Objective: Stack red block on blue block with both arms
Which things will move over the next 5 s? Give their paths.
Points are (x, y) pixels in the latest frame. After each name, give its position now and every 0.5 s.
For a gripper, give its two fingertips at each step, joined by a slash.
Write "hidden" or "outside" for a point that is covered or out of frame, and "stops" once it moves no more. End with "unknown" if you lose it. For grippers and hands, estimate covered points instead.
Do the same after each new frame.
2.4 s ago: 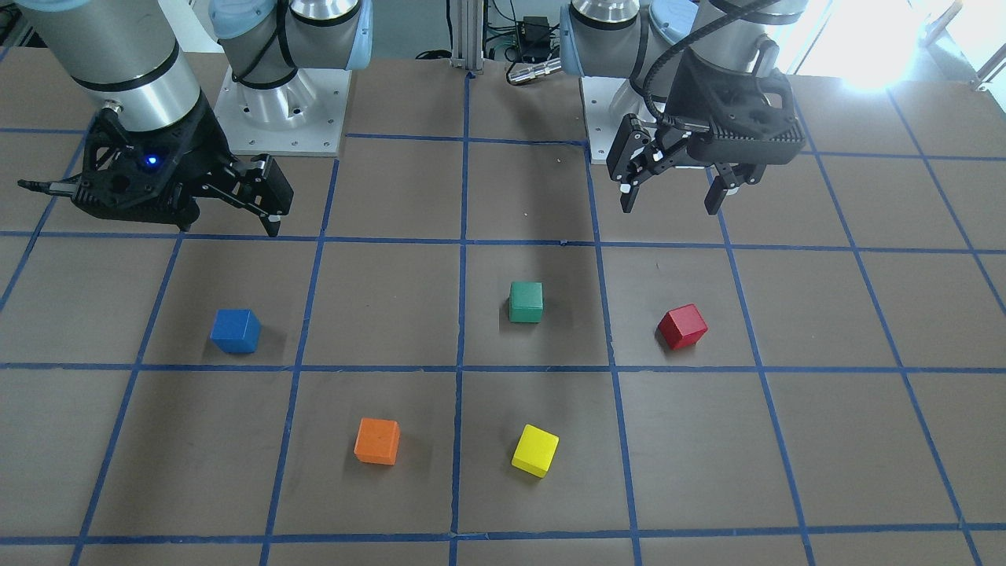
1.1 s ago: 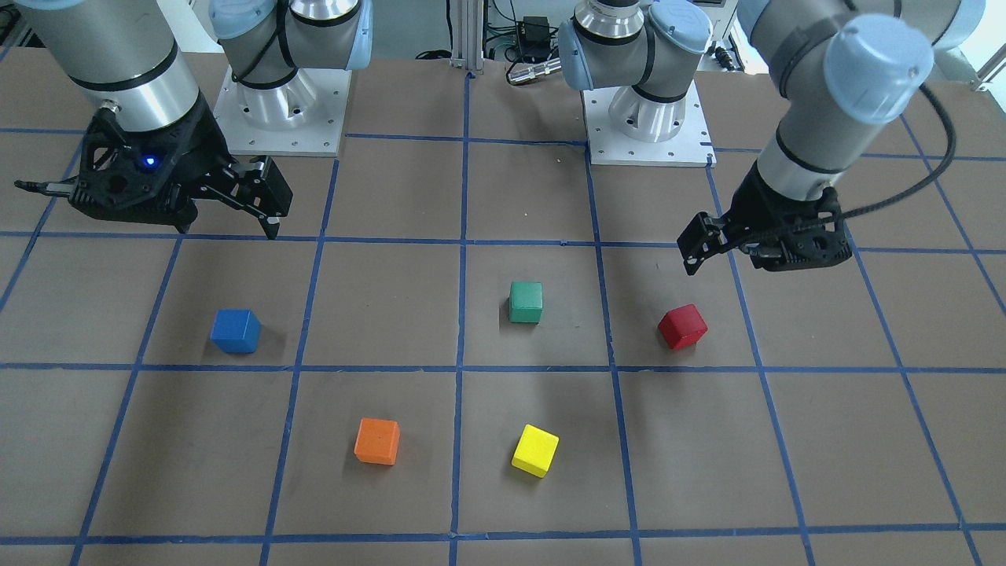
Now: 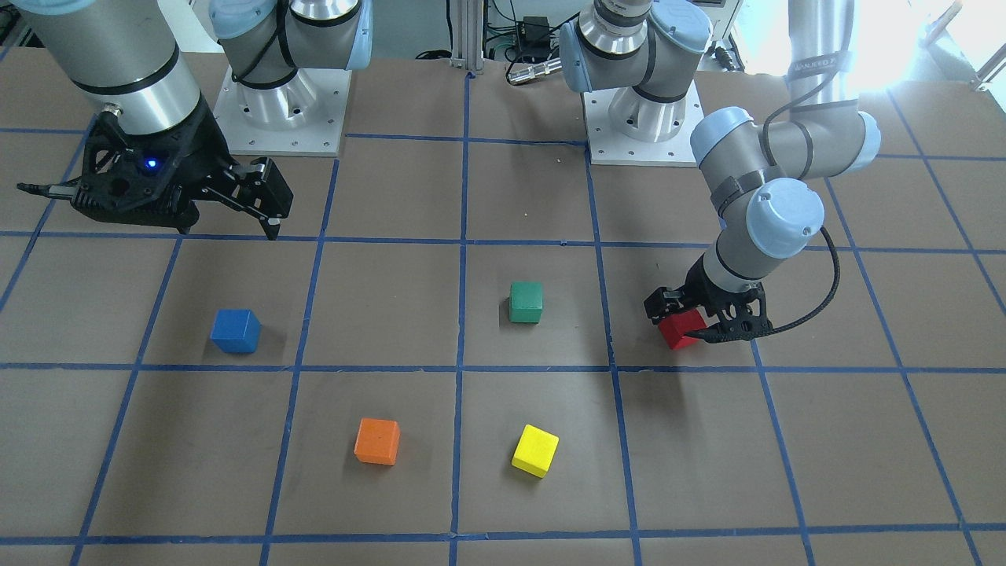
red block: (682, 327) (630, 331) (579, 334) (527, 338) (464, 331) (425, 328) stops
robot's left gripper: (707, 306)/(657, 314) (704, 315)/(675, 320) (695, 334)/(660, 338) (546, 324)/(510, 322) (461, 312)/(426, 310) (445, 319)/(413, 318) (450, 319)/(402, 318) (508, 324)/(443, 329) (648, 300)/(579, 306) (701, 251)/(630, 255) (712, 241)/(644, 242)
robot's right gripper: (273, 234)/(193, 228) (273, 234)/(193, 228) (272, 233)/(191, 228) (268, 232)/(187, 226) (267, 232)/(186, 225) (267, 232)/(186, 225) (268, 232)/(186, 225) (293, 233)/(215, 226) (413, 272)/(344, 265) (449, 310)/(389, 302) (447, 329)/(391, 321)

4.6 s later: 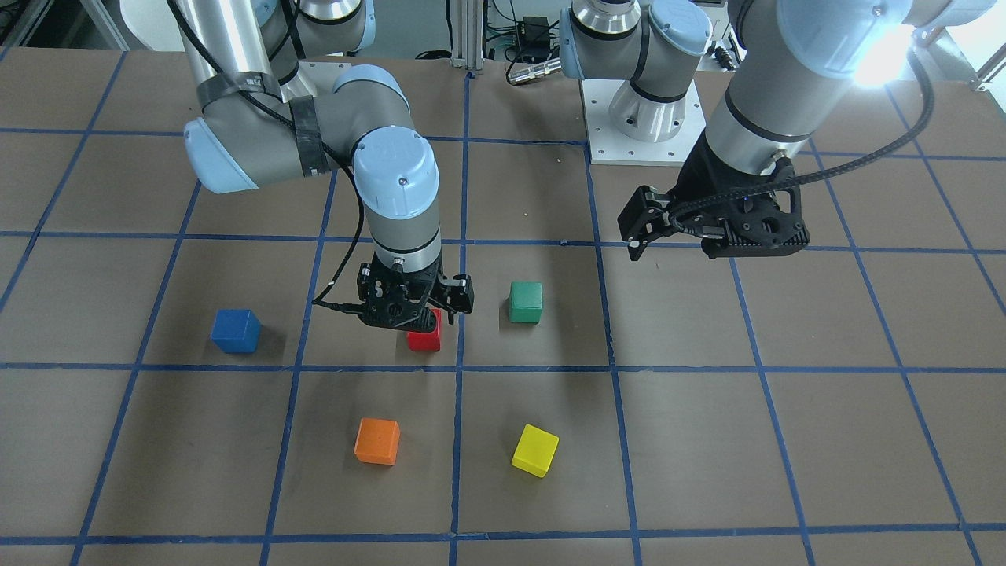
red block: (424, 329) (424, 329) (423, 329) (406, 333) (341, 332) (236, 324) (223, 316) stops
robot's right gripper: (449, 316)/(390, 309) (447, 329)/(392, 321) (447, 330)/(396, 323) (436, 336)/(401, 331) (368, 335)/(334, 329) (255, 329)/(218, 325) (239, 321)/(204, 316) (243, 318)/(208, 314) (244, 318)/(209, 314) (244, 320)/(207, 317) (239, 326)/(190, 322)

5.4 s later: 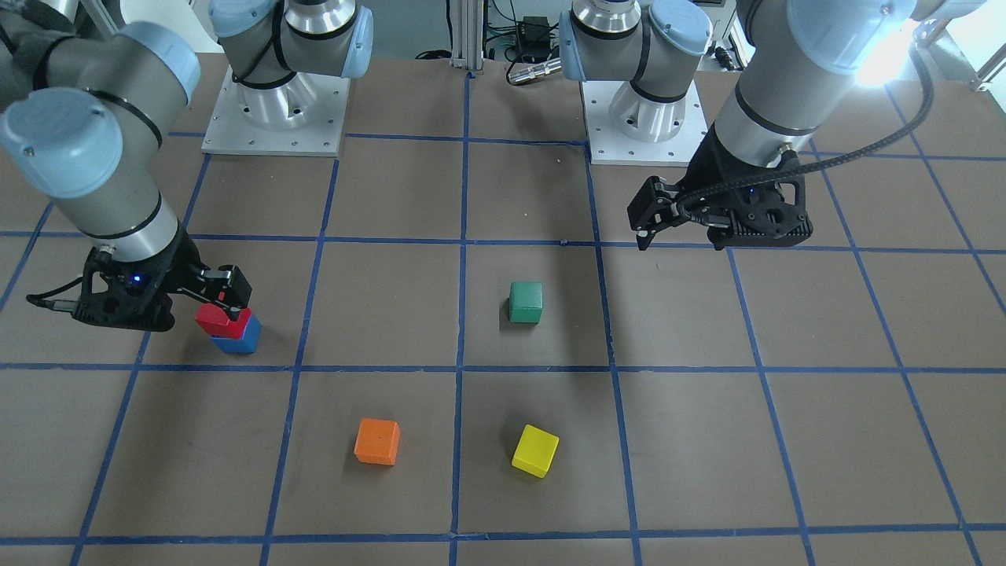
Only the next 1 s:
robot's right gripper: (235, 315)/(173, 310) (250, 261)/(175, 252) (246, 247)/(166, 235)

